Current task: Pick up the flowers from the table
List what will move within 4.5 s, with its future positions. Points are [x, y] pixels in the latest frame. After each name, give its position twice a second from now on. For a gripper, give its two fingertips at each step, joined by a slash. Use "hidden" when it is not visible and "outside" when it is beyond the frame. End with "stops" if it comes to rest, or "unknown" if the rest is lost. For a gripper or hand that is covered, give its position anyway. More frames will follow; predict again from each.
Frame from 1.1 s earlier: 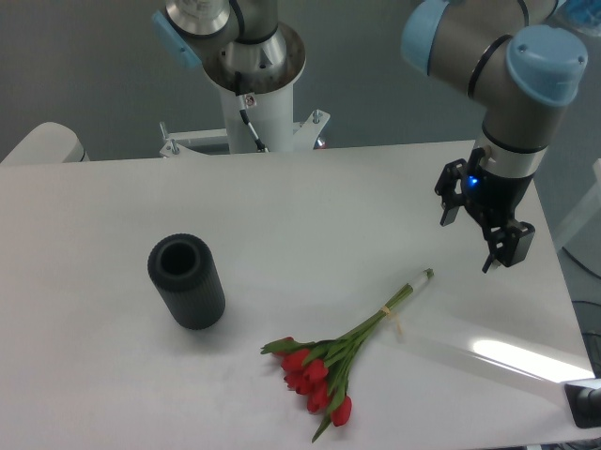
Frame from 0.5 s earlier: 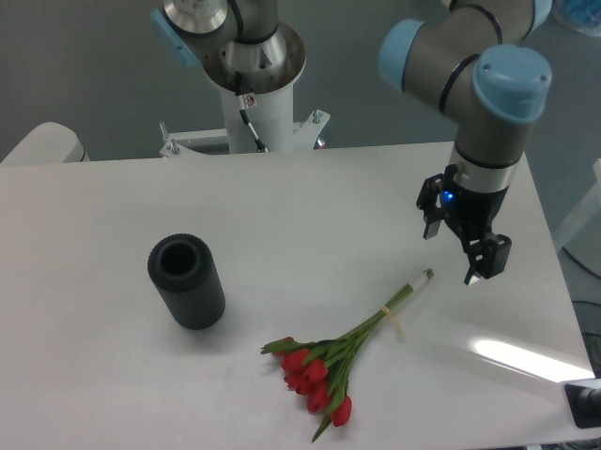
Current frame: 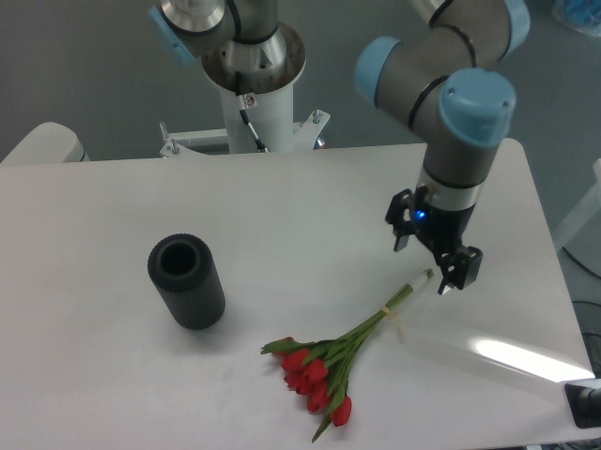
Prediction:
bouquet of red tulips: [340, 354] [340, 354] [340, 354] [340, 354] [340, 354] [340, 354] [339, 354] [332, 356] [311, 362] [274, 354]
gripper: [443, 288]/[402, 249] [409, 322]/[361, 294] [398, 343]/[352, 316] [380, 345]/[337, 318] [370, 348]/[329, 320] [367, 352]/[329, 326] [356, 348]/[342, 338] [358, 350]/[347, 342] [343, 358]/[331, 349] [303, 340]/[288, 331]

